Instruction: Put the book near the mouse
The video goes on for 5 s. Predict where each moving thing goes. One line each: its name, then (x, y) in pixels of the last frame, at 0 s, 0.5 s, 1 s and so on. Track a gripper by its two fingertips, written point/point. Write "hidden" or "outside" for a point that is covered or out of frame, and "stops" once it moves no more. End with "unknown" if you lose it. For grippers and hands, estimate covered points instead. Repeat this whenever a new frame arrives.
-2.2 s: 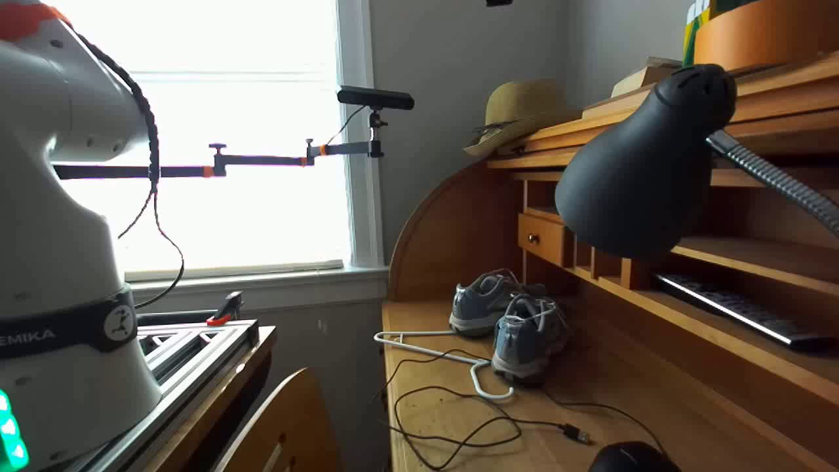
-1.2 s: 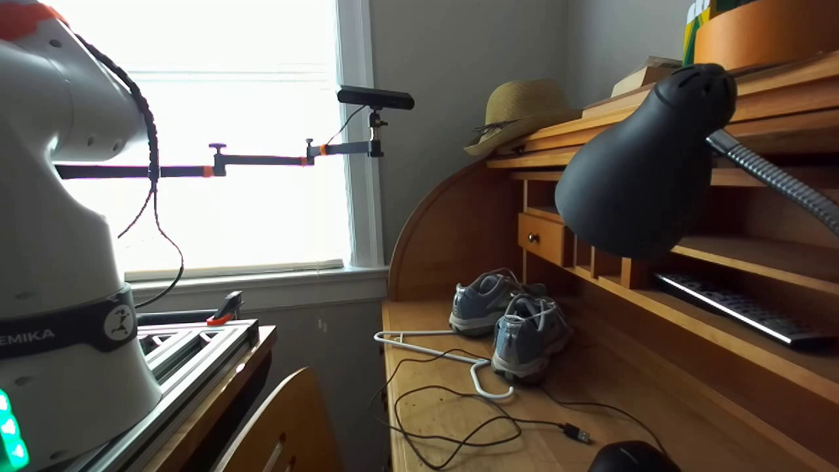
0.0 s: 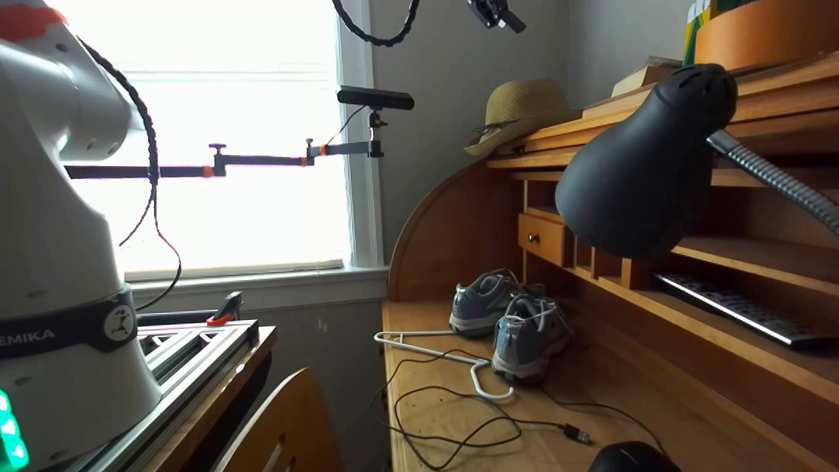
gripper: outside/(524, 27) outside/(539, 31) outside/(544, 31) outside/(549, 47) (594, 9)/(565, 64) (610, 18)/(580, 72) (616, 20)/(585, 75) (622, 32)/(590, 86) (625, 42)/(592, 93) (642, 44)/(607, 96) (648, 55)/(611, 104)

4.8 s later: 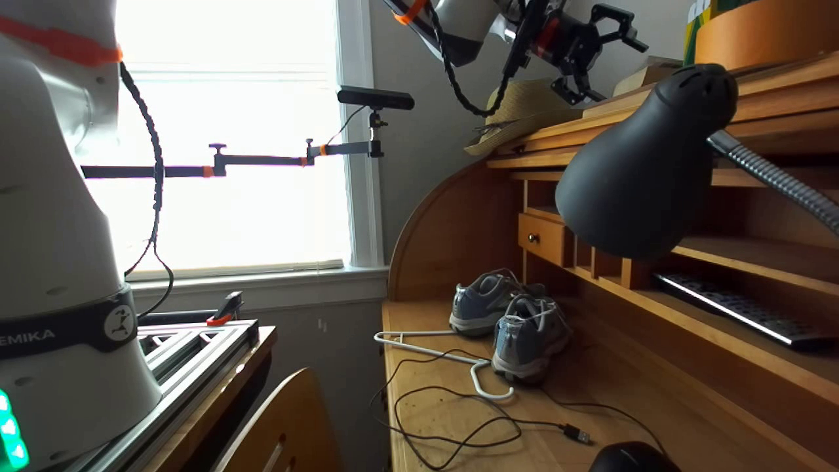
paperback book: (659, 79) (659, 79) (659, 79) (671, 78) (677, 78) (670, 70) (642, 51) (615, 32) (573, 41) (520, 75) (467, 109)
gripper: (646, 50)/(611, 101) (650, 54)/(614, 104) (657, 52)/(620, 103) (656, 73)/(636, 100) (654, 77)/(641, 94) (651, 43)/(640, 60) (609, 11)/(599, 29) outside/(560, 8) outside/(514, 3) (443, 30)/(439, 50) (402, 73)/(402, 92)

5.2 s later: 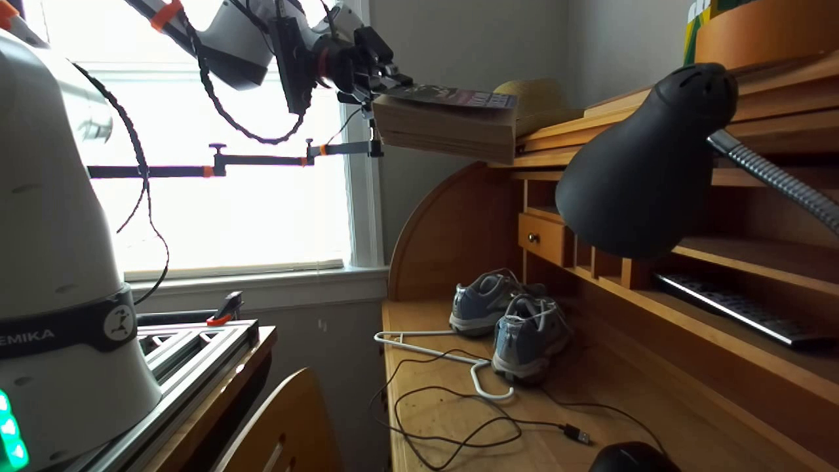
paperback book: (446, 122) (516, 149) (538, 148) (529, 172) (516, 199) (516, 226) (516, 252) (534, 278) (542, 307) (546, 322) (542, 328)
gripper: (409, 85)/(409, 104) (465, 108)/(460, 126) (490, 114)/(482, 132) (486, 123)/(476, 139) (481, 150)/(470, 163) (487, 160)/(476, 173) (481, 196)/(470, 209) (492, 222)/(482, 237) (494, 259)/(484, 273) (495, 277)/(486, 291) (490, 286)/(482, 300)

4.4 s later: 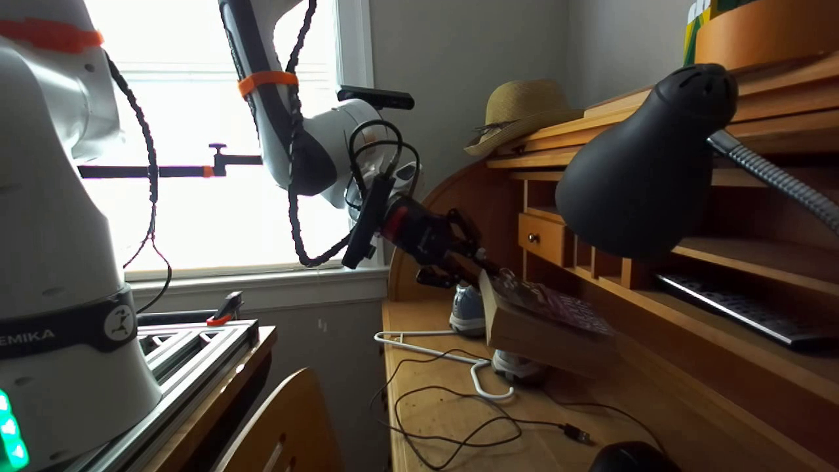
paperback book: (547, 321) (543, 327) (540, 332) (536, 338) (538, 348) (522, 360) (520, 363) (527, 366) (539, 373) (544, 387) (540, 392)
gray sneaker: (531, 338) (530, 338) (530, 337) (529, 337) (527, 335) (518, 331) stops
white plastic hanger: (448, 357) (448, 357) (448, 357) (448, 357) (447, 355) (441, 344) stops
gripper: (497, 274)/(488, 288) (489, 283)/(481, 297) (492, 293)/(484, 307) (497, 301)/(488, 314) (498, 307)/(488, 319) (481, 325)/(470, 335) (478, 331)/(467, 340) (484, 330)/(473, 341) (495, 336)/(484, 349) (497, 333)/(475, 360) (471, 307)/(430, 336)

